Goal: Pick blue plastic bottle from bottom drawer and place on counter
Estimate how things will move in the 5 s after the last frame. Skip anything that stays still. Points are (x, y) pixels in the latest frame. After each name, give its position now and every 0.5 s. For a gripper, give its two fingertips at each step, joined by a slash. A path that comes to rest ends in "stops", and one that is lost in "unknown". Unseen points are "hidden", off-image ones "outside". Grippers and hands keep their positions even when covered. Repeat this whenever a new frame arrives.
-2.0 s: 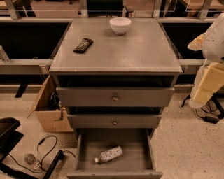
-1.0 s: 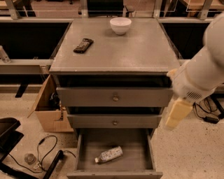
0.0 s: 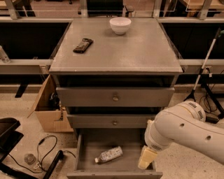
robot gripper: (141, 167)/(149, 122) (138, 168)/(146, 123) (124, 173)/(129, 131) (111, 176)/(113, 137) (109, 175)/(109, 139) (106, 174)/(104, 140) (104, 171)/(100, 140) (106, 169)/(100, 140) (109, 166)/(101, 141) (112, 165)/(104, 143) (112, 165)/(105, 146)

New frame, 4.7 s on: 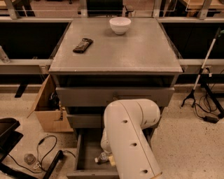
clear plastic bottle with white cap: (110, 155) (110, 155) (110, 155) (111, 155) (112, 155) (115, 156) (118, 160) (122, 160) (130, 157) (138, 156) (140, 149)
robot gripper: (113, 165)/(105, 144) (111, 165)/(105, 146) (110, 165)/(105, 149) (110, 164)/(107, 149) (111, 163)/(109, 150) (112, 163)/(111, 151) (114, 167)/(114, 152) (116, 166)/(118, 150) (123, 162)/(127, 146) (132, 160)/(136, 146) (133, 152)/(138, 138)

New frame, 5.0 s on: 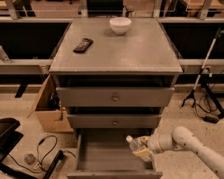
clear plastic bottle with white cap: (140, 149) (139, 132) (144, 111) (150, 95) (154, 91) (146, 73) (139, 41) (135, 19) (133, 11) (133, 9) (136, 21)
robot gripper: (133, 152)/(138, 138) (131, 135)/(139, 121) (134, 113)/(144, 100) (139, 97)/(150, 85) (143, 92)/(155, 80) (135, 75)/(148, 62) (128, 42)/(142, 30) (124, 18)/(139, 9) (123, 9)/(139, 4) (124, 6)/(139, 4) (127, 18)/(141, 15)

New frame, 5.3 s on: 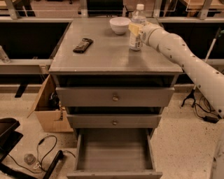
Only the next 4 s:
robot gripper: (129, 26)/(142, 22) (131, 27)/(145, 23) (131, 27)/(145, 23) (130, 27)/(146, 23) (128, 29)/(148, 23) (124, 28)/(151, 19) (119, 28)/(154, 15) (108, 19)/(140, 1) (101, 23)/(129, 0)

